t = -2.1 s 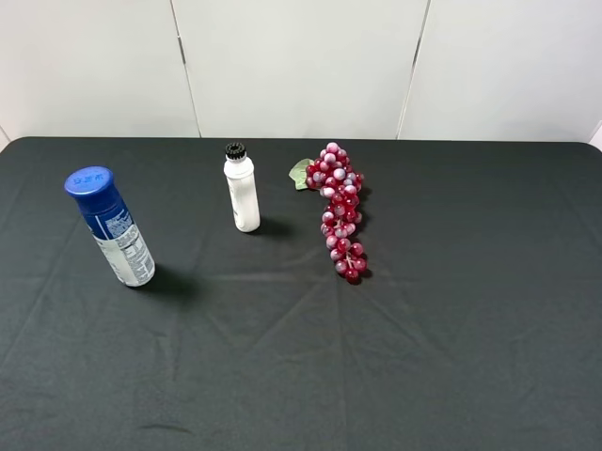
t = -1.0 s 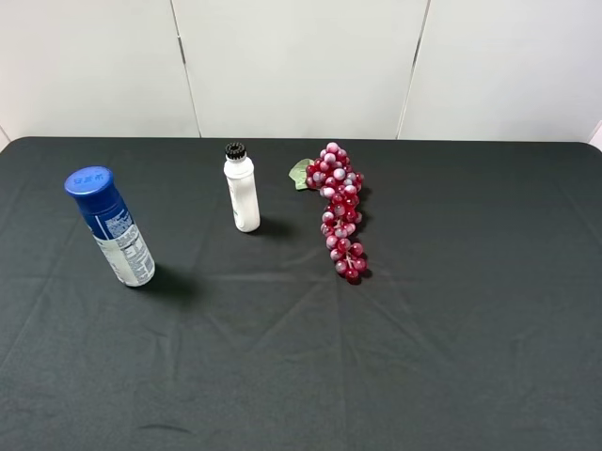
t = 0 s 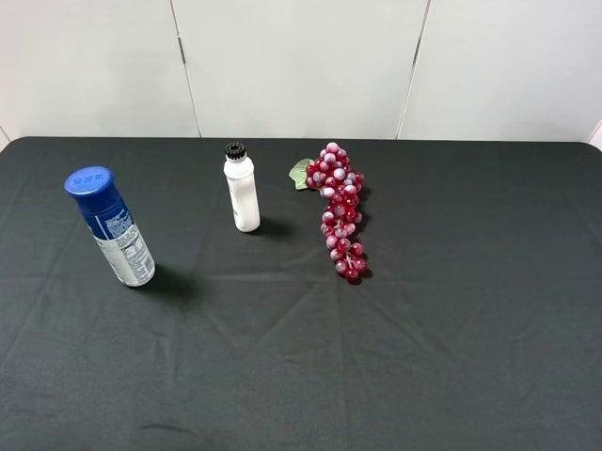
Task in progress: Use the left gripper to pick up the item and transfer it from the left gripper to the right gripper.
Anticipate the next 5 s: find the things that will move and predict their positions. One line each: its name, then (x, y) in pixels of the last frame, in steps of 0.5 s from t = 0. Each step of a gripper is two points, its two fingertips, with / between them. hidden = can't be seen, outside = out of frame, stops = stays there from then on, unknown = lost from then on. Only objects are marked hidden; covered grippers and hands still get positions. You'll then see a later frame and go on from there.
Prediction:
white bottle with blue cap: (111, 227) (111, 227) (111, 227) (111, 227) (111, 227) (111, 227) (111, 227) (114, 229) (100, 209) (100, 167) (126, 139)
left gripper: outside outside outside (57, 202)/(141, 215) (65, 207)/(147, 221) (74, 210)/(148, 224) (82, 210)/(139, 218) (88, 210)/(132, 217) (73, 188)/(120, 194) (68, 142)/(121, 149) (86, 114)/(142, 108)

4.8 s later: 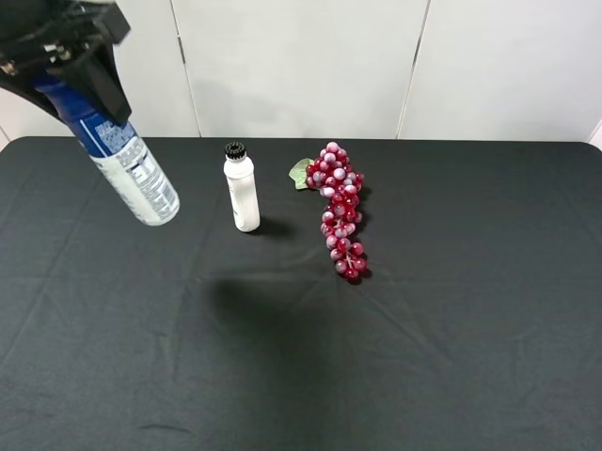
white bottle with blue cap: (106, 147) (156, 130) (196, 155) (236, 181) (246, 184) (251, 183) (253, 181) (253, 184) (260, 175) (267, 165) (273, 155)
left gripper: (69, 121)/(125, 122) (113, 105)/(167, 89) (152, 135)/(200, 114) (191, 165)/(232, 139) (201, 170)/(240, 142) (205, 169)/(244, 139) (207, 168)/(245, 137) (207, 170)/(245, 139) (214, 166)/(250, 131) (222, 161)/(256, 123) (228, 153)/(261, 114)
right gripper: outside outside outside outside (589, 210)/(600, 141) (489, 207)/(538, 131) (369, 216)/(420, 130) (297, 213)/(348, 129) (286, 213)/(339, 131) (278, 214)/(331, 134) (276, 218)/(331, 139)

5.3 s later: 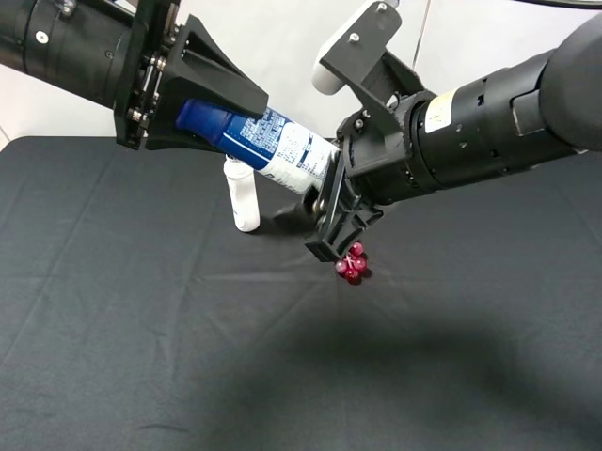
white bottle with blue cap: (277, 149) (277, 153) (281, 153) (288, 153) (288, 152) (291, 135) stops
left gripper: (231, 148)/(264, 108) (232, 146)/(265, 106) (231, 150)/(271, 96) (229, 158)/(283, 78) (229, 154)/(281, 70) (139, 114)/(192, 40) outside outside outside outside outside
right gripper: (276, 221)/(330, 142) (282, 214)/(322, 158) (284, 215)/(323, 160) (286, 217)/(325, 162) (286, 217)/(325, 163) (289, 204)/(330, 151) stops

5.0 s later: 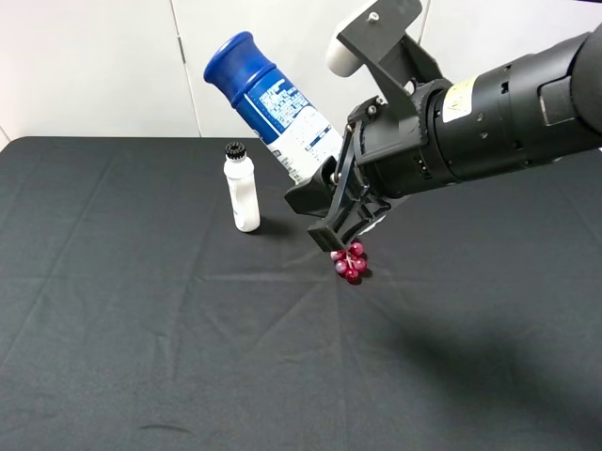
white bottle with blue cap: (293, 133) (308, 139) (391, 151) (440, 169) (471, 189) (460, 213) (451, 233) (443, 247) stops
right gripper: (288, 202)/(332, 149) (294, 205)/(342, 157) (368, 205)/(415, 170) (416, 215)/(461, 185) (448, 227)/(492, 201) (441, 250)/(482, 226) (438, 270)/(476, 246) (430, 280)/(473, 254) (422, 271)/(492, 244) (436, 256)/(504, 241) (453, 250)/(527, 238)

